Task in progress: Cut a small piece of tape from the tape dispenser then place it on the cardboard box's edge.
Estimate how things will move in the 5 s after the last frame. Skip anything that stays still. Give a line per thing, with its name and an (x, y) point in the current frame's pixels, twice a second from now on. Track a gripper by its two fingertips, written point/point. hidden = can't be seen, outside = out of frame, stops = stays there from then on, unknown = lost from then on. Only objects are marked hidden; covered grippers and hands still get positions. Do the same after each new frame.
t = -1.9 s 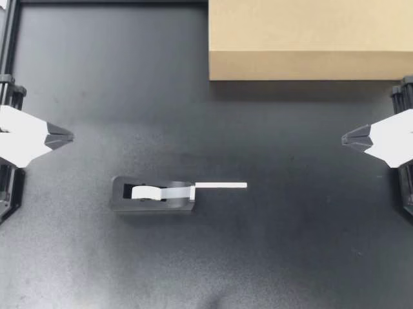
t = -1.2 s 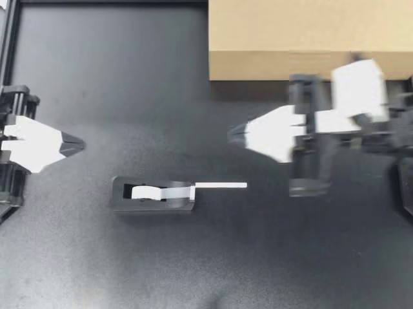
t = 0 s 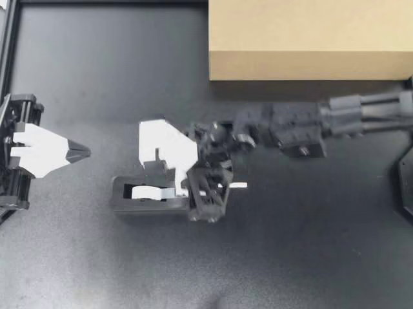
small piece of translucent tape: (180, 192) (180, 192) (180, 192) (180, 192) (180, 192) (179, 192) (193, 191) (204, 192) (206, 194) (207, 190) (205, 177)
robot's left gripper: (79, 154)/(79, 154) (79, 155)/(79, 155) (79, 155)/(79, 156) (81, 156)/(81, 157) (81, 156)/(80, 157) (81, 156)/(81, 157) (81, 156)/(81, 157) (81, 156)/(81, 157) (81, 156)/(81, 157) (81, 157)/(81, 157) (99, 159)/(99, 159)
robot's right gripper: (179, 193)/(179, 193) (179, 172)/(179, 172) (173, 186)/(177, 170) (176, 195)/(180, 180) (177, 198)/(179, 188) (175, 191)/(175, 189) (186, 191)/(186, 189) (199, 192)/(200, 189) (203, 192)/(204, 190) (208, 193)/(209, 191) (202, 168)/(202, 167)

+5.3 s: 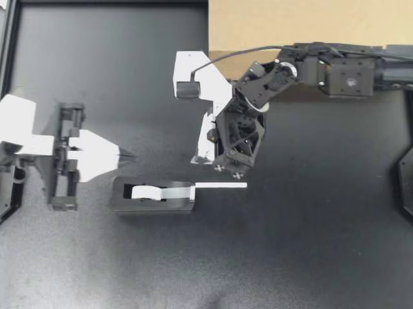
small piece of translucent tape: (202, 161) (194, 152) (189, 151) (189, 152) (189, 152) (192, 147) (201, 118) (209, 71) (214, 44) stops
robot's left gripper: (126, 160)/(126, 161) (155, 147)/(154, 174) (169, 140)/(169, 167) (171, 152)/(171, 154) (171, 153)/(171, 154) (171, 152)/(171, 152) (177, 110)/(177, 110) (190, 55)/(190, 55) (197, 48)/(197, 48) (199, 50)/(199, 50) (200, 51)/(200, 51)
robot's right gripper: (200, 159)/(200, 158) (193, 150)/(193, 148) (187, 150)/(187, 148) (187, 150)/(187, 148) (187, 155)/(186, 143) (189, 147)/(190, 122) (216, 107)/(220, 82) (230, 52)/(233, 45) (226, 43)/(227, 41) (221, 44)/(222, 42) (217, 47)/(218, 46)

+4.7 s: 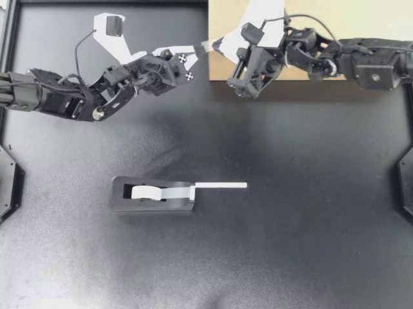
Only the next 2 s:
robot's left gripper: (199, 51)/(199, 51) (200, 51)/(200, 51) (199, 51)/(199, 51) (192, 52)/(204, 53) (184, 69)/(192, 78)
robot's right gripper: (217, 46)/(218, 45) (219, 45)/(220, 44) (211, 38)/(212, 37) (211, 38)/(212, 37) (214, 44)/(215, 43)

